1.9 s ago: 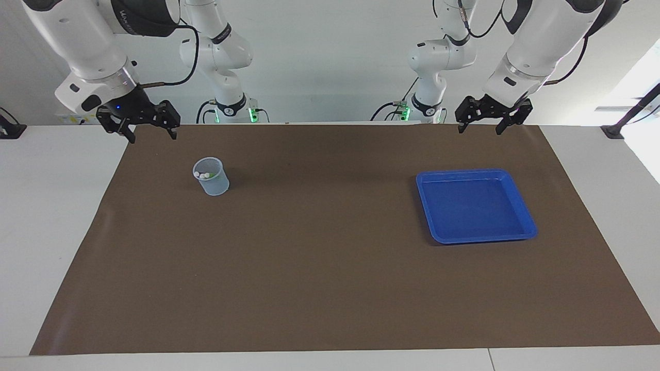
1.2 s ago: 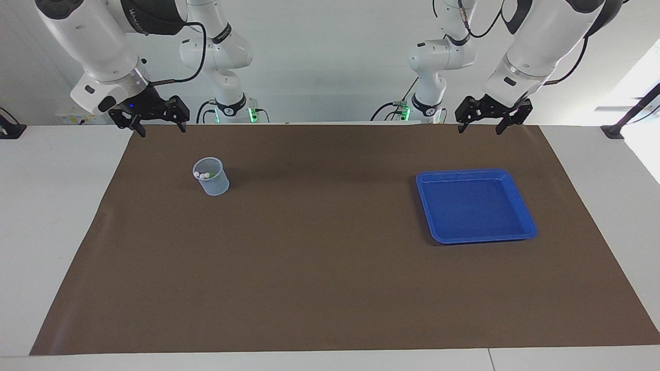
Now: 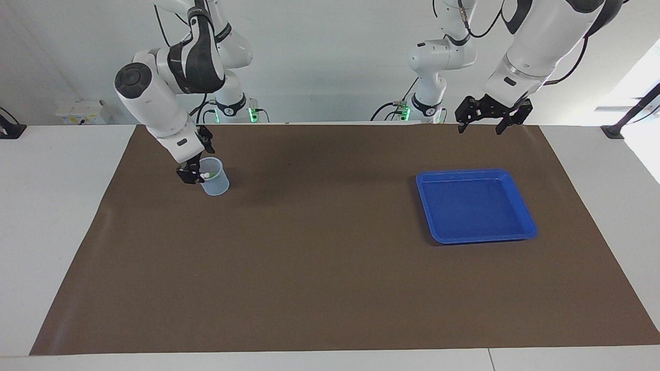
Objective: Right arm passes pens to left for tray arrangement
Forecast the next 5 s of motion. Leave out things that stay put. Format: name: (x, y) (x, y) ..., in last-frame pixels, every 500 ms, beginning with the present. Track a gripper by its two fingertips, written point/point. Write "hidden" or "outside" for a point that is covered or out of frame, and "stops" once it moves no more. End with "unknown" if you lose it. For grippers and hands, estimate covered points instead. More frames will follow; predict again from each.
green pen: (212, 181) (212, 181) (212, 181) (212, 181) (212, 181) (212, 180) (210, 172) (222, 148) (269, 139) (314, 136) (339, 135)
robot's left gripper: (462, 130)/(497, 131) (462, 130)/(497, 131) (462, 130)/(497, 131) (462, 130)/(497, 131) (462, 130)/(497, 131) (462, 130)/(496, 130) (455, 128)/(490, 129) (443, 132)/(474, 132) (425, 138)/(445, 130) (405, 141)/(406, 120) (390, 151)/(385, 126)
robot's right gripper: (202, 181)/(212, 154) (209, 184)/(210, 160) (209, 180)/(210, 164) (209, 181)/(210, 166) (210, 179)/(211, 167) (210, 176)/(210, 171) (206, 171)/(207, 166) (202, 139)/(205, 133) (256, 131)/(261, 126) (303, 125)/(309, 122) (330, 120)/(336, 118)

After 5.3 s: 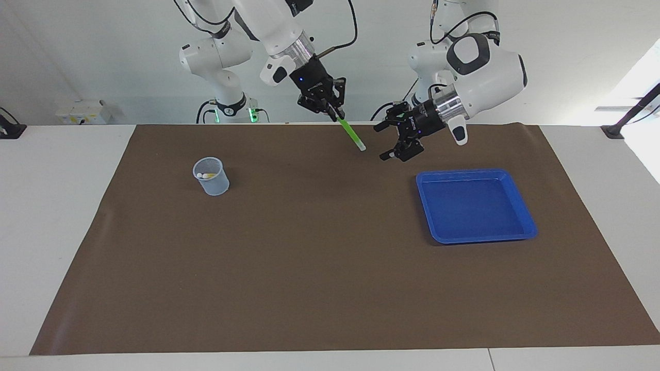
green pen: (352, 134) (355, 135) (355, 136) (355, 137) (355, 137) (355, 136) (359, 138) (379, 152) (408, 171) (442, 187) (448, 200)
robot's left gripper: (382, 157)/(376, 131) (360, 151)/(358, 127) (354, 148)/(354, 127) (349, 143)/(350, 127) (349, 140)/(350, 129) (349, 137)/(350, 132) (352, 139)/(352, 134) (363, 148)/(363, 144) (402, 173)/(405, 171) (436, 187)/(440, 186) (444, 200)/(448, 199)
robot's right gripper: (337, 119)/(343, 118) (342, 122)/(348, 120) (342, 123)/(348, 121) (342, 123)/(348, 122) (342, 123)/(348, 122) (342, 124)/(348, 122) (333, 124)/(351, 118) (279, 131)/(308, 117) (231, 148)/(252, 125) (205, 182)/(212, 155) (207, 192)/(210, 172)

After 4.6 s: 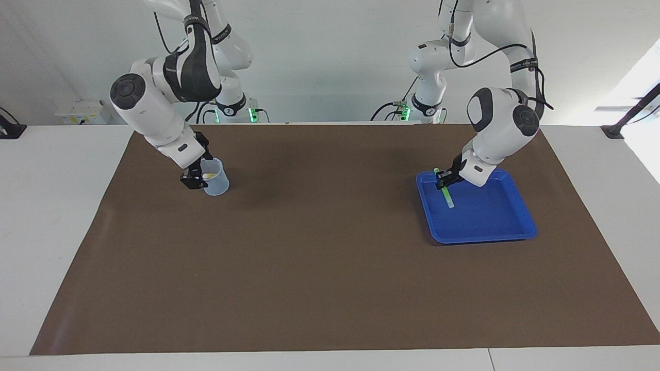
green pen: (444, 189) (449, 201) stops
yellow pen: (209, 180) (209, 180) (209, 180) (209, 180) (209, 180) (210, 180) (211, 177) (211, 160) (240, 149) (286, 148) (324, 150)
robot's left gripper: (439, 188)/(443, 187) (443, 201)/(448, 200) (443, 203)/(447, 203) (445, 204)/(449, 203) (446, 204)/(451, 203) (439, 203)/(460, 200) (439, 204)/(460, 200) (440, 204)/(463, 200) (442, 198)/(465, 190) (417, 183)/(429, 163) (398, 171)/(395, 143)
robot's right gripper: (205, 186)/(210, 160) (207, 191)/(210, 172) (204, 186)/(206, 170) (205, 184)/(208, 169) (206, 183)/(208, 169) (206, 182)/(208, 170) (206, 177)/(207, 172) (206, 163)/(208, 158) (227, 137)/(231, 133) (273, 142)/(278, 139) (310, 143)/(316, 141)

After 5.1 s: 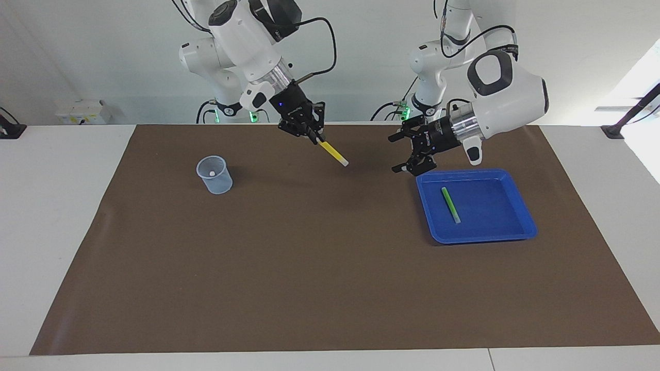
yellow pen: (331, 150) (342, 146) (352, 141) (353, 141) (353, 142) (354, 143) (355, 143) (358, 145) (369, 151) (395, 163) (453, 184)
robot's left gripper: (395, 170)/(391, 142) (376, 166)/(373, 139) (355, 162)/(354, 138) (352, 159)/(351, 137) (350, 153)/(351, 133) (348, 149)/(349, 138) (348, 145)/(349, 140) (351, 147)/(352, 142) (361, 153)/(361, 148) (388, 165)/(390, 161) (449, 184)/(452, 182)
robot's right gripper: (317, 143)/(323, 141) (328, 138)/(334, 136) (342, 132)/(348, 130) (342, 132)/(347, 130) (342, 132)/(347, 130) (342, 132)/(347, 130) (341, 133)/(347, 131) (333, 134)/(348, 129) (277, 146)/(306, 141) (209, 166)/(240, 158) (200, 181)/(225, 172)

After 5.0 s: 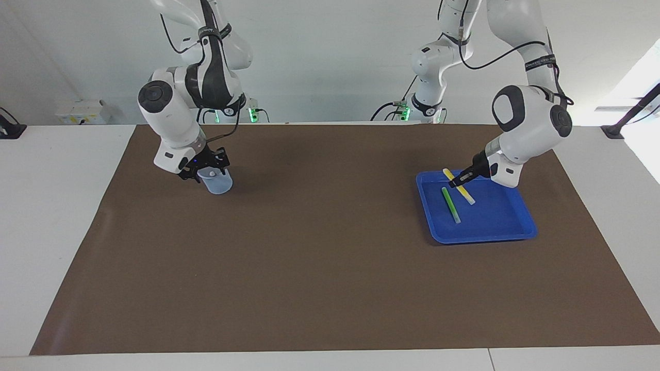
yellow pen: (459, 187) (468, 201) stops
purple pen: (216, 179) (216, 179) (216, 179) (214, 174) (223, 161) (265, 152) (323, 159) (358, 157) (369, 154) stops
robot's left gripper: (452, 186)/(455, 184) (463, 200)/(467, 199) (466, 201)/(471, 200) (465, 201)/(475, 200) (462, 202)/(485, 198) (463, 190)/(486, 183) (428, 170)/(439, 149) (407, 169)/(402, 140) (377, 162)/(371, 135) (371, 158)/(364, 133) (379, 170)/(369, 147)
robot's right gripper: (200, 181)/(224, 173) (206, 181)/(222, 175) (208, 180)/(221, 175) (212, 178)/(216, 176) (197, 157)/(203, 155) (264, 152)/(270, 150) (313, 158)/(318, 157) (349, 152)/(353, 152) stops

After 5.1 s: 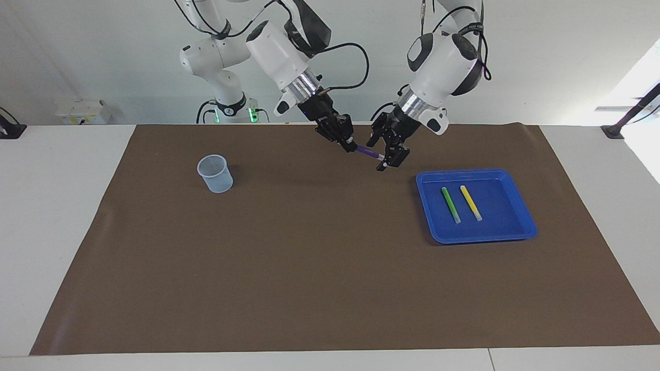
purple pen: (369, 153) (368, 153) (367, 154) (368, 154) (379, 159) (419, 170) (458, 181) (486, 191) (490, 197) stops
robot's left gripper: (379, 170)/(369, 148) (375, 167)/(369, 154) (370, 162)/(368, 158) (371, 163)/(370, 159) (379, 166)/(377, 162) (420, 172)/(421, 168) (473, 184)/(477, 182) (484, 200)/(489, 199) (488, 206)/(493, 205) (493, 207)/(500, 206) (485, 206)/(510, 203)
robot's right gripper: (352, 150)/(355, 150) (351, 150)/(355, 150) (350, 152)/(353, 151) (349, 151)/(355, 150) (329, 150)/(349, 148) (256, 163)/(284, 161) (198, 156)/(231, 158) (169, 157)/(204, 160) (138, 153)/(175, 154) (124, 152)/(160, 154) (126, 152)/(162, 154)

